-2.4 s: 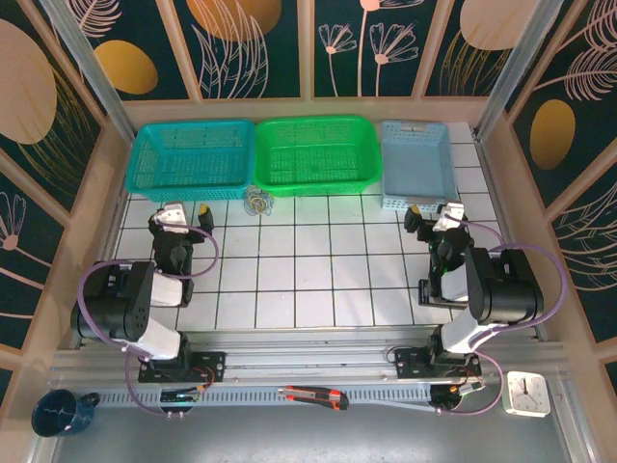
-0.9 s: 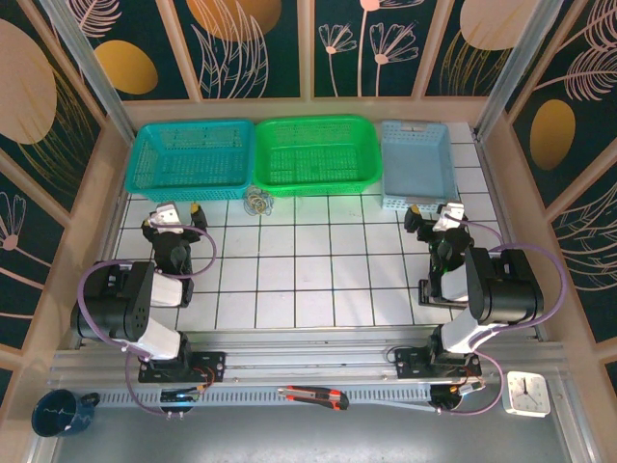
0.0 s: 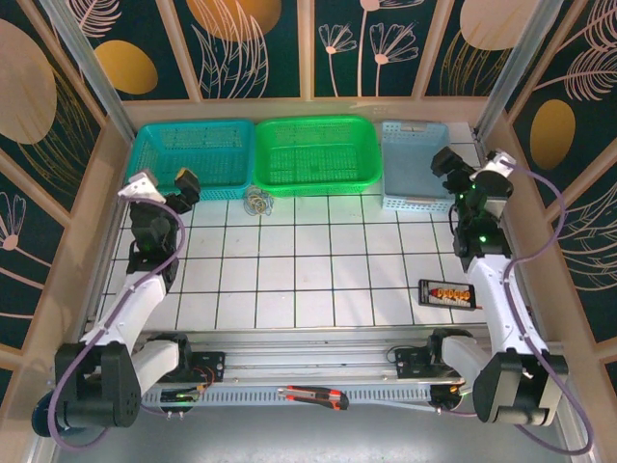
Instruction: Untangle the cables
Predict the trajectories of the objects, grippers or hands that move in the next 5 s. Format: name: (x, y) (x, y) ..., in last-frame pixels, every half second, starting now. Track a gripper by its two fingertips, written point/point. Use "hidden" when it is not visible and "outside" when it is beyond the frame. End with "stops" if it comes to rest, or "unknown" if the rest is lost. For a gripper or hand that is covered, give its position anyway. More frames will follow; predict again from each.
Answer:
tangled multicoloured cable bundle: (258, 202) (258, 202) (258, 202) (258, 202) (258, 202) (258, 202) (258, 202) (258, 202) (258, 202) (260, 203) (268, 218)
white cable: (258, 200) (258, 200) (258, 200) (258, 200) (258, 200) (258, 200) (258, 200) (258, 200) (258, 200) (260, 201) (268, 215)
yellow cable: (258, 203) (258, 203) (258, 203) (258, 203) (258, 203) (258, 203) (258, 203) (258, 203) (258, 203) (260, 204) (268, 217)
robot's left gripper: (150, 186)/(182, 171) (198, 202)/(226, 190) (211, 217)/(240, 206) (213, 206)/(243, 197) (197, 197)/(227, 188) (193, 181)/(223, 172) (211, 186)/(241, 177) (215, 200)/(246, 193) (219, 193)/(249, 186) (220, 204)/(250, 197) (226, 215)/(255, 209)
robot's right gripper: (448, 151)/(475, 171) (341, 197)/(365, 203) (302, 190)/(326, 193) (297, 185)/(320, 189) (298, 177)/(321, 182) (299, 179)/(322, 183) (309, 182)/(333, 185) (324, 194)/(348, 197) (332, 195)/(357, 198) stops

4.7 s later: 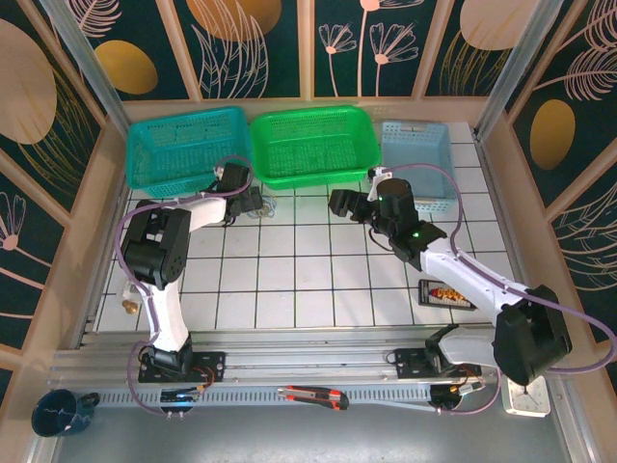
tangled multicoloured cable bundle: (260, 205) (273, 228) (303, 263) (303, 263) (303, 263) (303, 263) (303, 263) (303, 263) (303, 263) (314, 254) (326, 245)
white cable: (260, 203) (273, 223) (301, 256) (301, 256) (301, 256) (301, 256) (301, 256) (301, 256) (301, 256) (310, 247) (320, 238)
yellow cable: (260, 205) (273, 226) (302, 260) (302, 260) (302, 260) (302, 260) (302, 260) (302, 260) (302, 260) (313, 253) (325, 246)
robot's left gripper: (222, 205)/(251, 198) (234, 226)/(265, 222) (268, 254)/(299, 254) (255, 232)/(285, 228) (242, 216)/(271, 208) stops
robot's right gripper: (334, 195)/(360, 198) (335, 194)/(360, 198) (334, 201)/(359, 205) (319, 215)/(341, 217) (312, 251)/(326, 251) (307, 265)/(320, 265) (314, 263)/(314, 263) (321, 236)/(327, 237) (310, 265)/(315, 266) (316, 248)/(316, 248) (332, 236)/(334, 236)

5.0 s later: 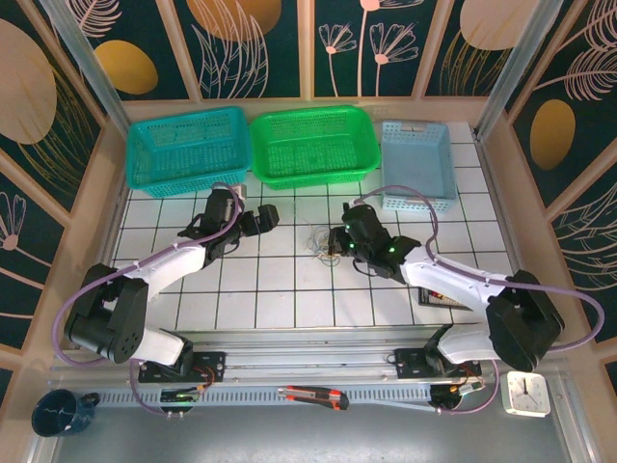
white cable: (320, 238) (322, 243) (322, 243) (322, 243) (322, 243) (322, 243) (322, 243) (322, 237) (320, 221) (322, 220) (327, 212)
robot's left gripper: (245, 220)/(273, 213) (245, 220)/(273, 213) (245, 220)/(273, 213) (245, 220)/(273, 213) (225, 223)/(251, 211) (223, 220)/(248, 207) (223, 224)/(248, 210) (226, 223)/(250, 211) (239, 218)/(261, 214) (279, 216)/(301, 223) (318, 198)/(337, 207)
robot's right gripper: (332, 236)/(333, 236) (338, 233)/(348, 235) (340, 241)/(353, 243) (326, 223)/(339, 224) (289, 205)/(306, 204) (292, 208)/(307, 209) (295, 206)/(298, 206) (293, 195)/(294, 195) (298, 163)/(298, 163) (307, 165)/(308, 165) (305, 170)/(305, 170)

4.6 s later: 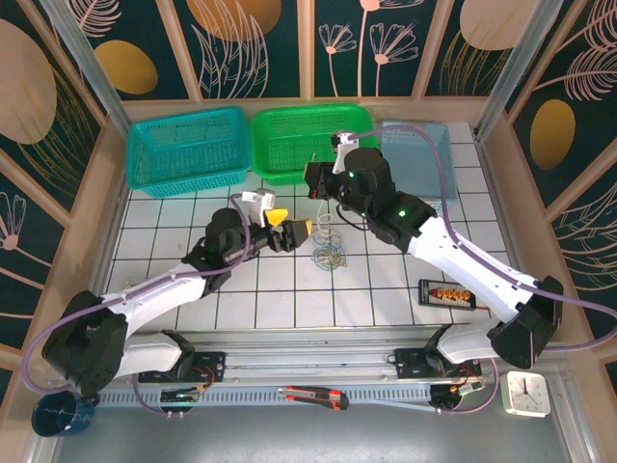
white cable: (323, 221) (328, 209) (333, 198) (337, 188) (340, 184) (341, 181) (347, 172) (361, 167) (353, 164) (352, 153) (368, 128)
robot's left gripper: (287, 212)/(309, 221) (320, 201)/(335, 207) (320, 218)/(327, 220) (322, 227)/(322, 227) (308, 223)/(326, 234) (325, 208)/(344, 223) (331, 222)/(331, 222) (318, 212)/(338, 225) (317, 222)/(337, 235) (323, 232)/(332, 237) (315, 244)/(325, 250)
robot's right gripper: (307, 167)/(308, 167) (305, 169)/(305, 169) (343, 124)/(343, 124) (359, 101)/(360, 101) (357, 96)/(357, 96) (352, 100)/(352, 100) (378, 79)/(379, 79) (389, 69)/(389, 69) (380, 58)/(380, 58) (380, 31)/(380, 31) outside

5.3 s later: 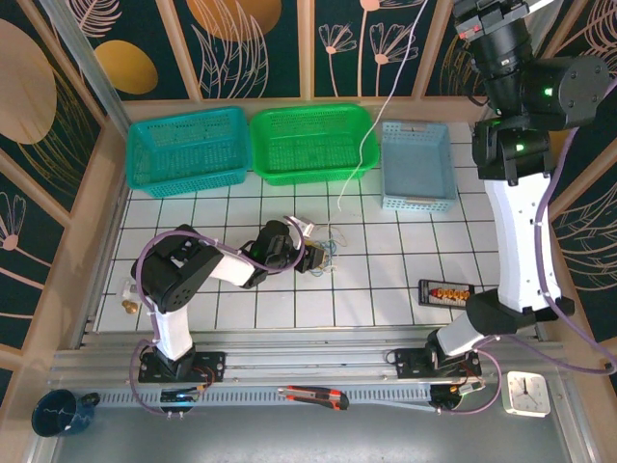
white cable: (379, 111) (402, 115) (424, 118) (436, 126) (430, 139) (420, 162) (413, 170) (413, 175) (416, 176) stops
robot's left gripper: (314, 247)/(323, 252) (311, 248)/(321, 254) (310, 240)/(328, 250) (309, 217)/(333, 228) (294, 206)/(323, 215) (296, 202)/(324, 211) (297, 202)/(325, 211) (296, 204)/(324, 213) (294, 205)/(322, 213) (278, 215)/(306, 218) (259, 219)/(286, 217)
robot's right gripper: outside outside outside outside outside (416, 92)/(416, 92) (441, 105)/(441, 105) (444, 126)/(444, 126) (421, 121)/(437, 136) (391, 150)/(407, 162) (339, 211)/(356, 217)

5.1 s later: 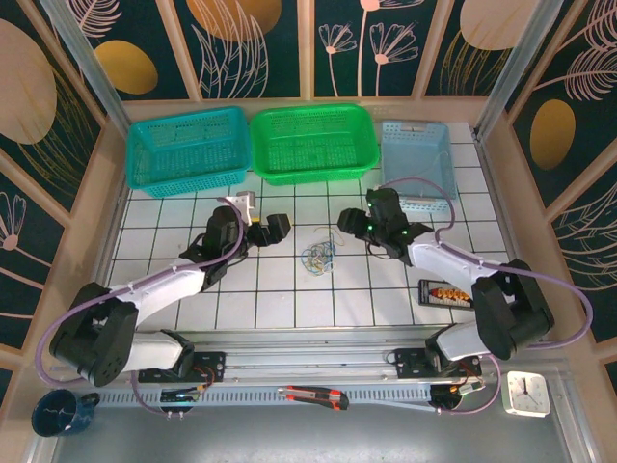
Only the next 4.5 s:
yellow cable: (330, 236) (330, 236) (329, 234) (327, 217) (321, 191) (318, 188) (319, 186) (318, 185) (315, 183) (314, 179)
robot's left gripper: (260, 220)/(286, 218) (264, 218)/(290, 215) (267, 215)/(292, 212) (269, 215)/(294, 214) (279, 214)/(301, 219) (298, 218)/(320, 227) (277, 218)/(301, 227) (289, 199)/(309, 213) (303, 202)/(314, 211) (308, 220)/(309, 220)
robot's right gripper: (342, 220)/(358, 225) (335, 234)/(348, 236) (335, 233)/(336, 233) (333, 211)/(333, 211) (328, 190)/(328, 190) (325, 184)/(326, 184) (328, 182)/(328, 182) (328, 180)/(328, 180) (323, 182)/(323, 182) (324, 161)/(325, 161)

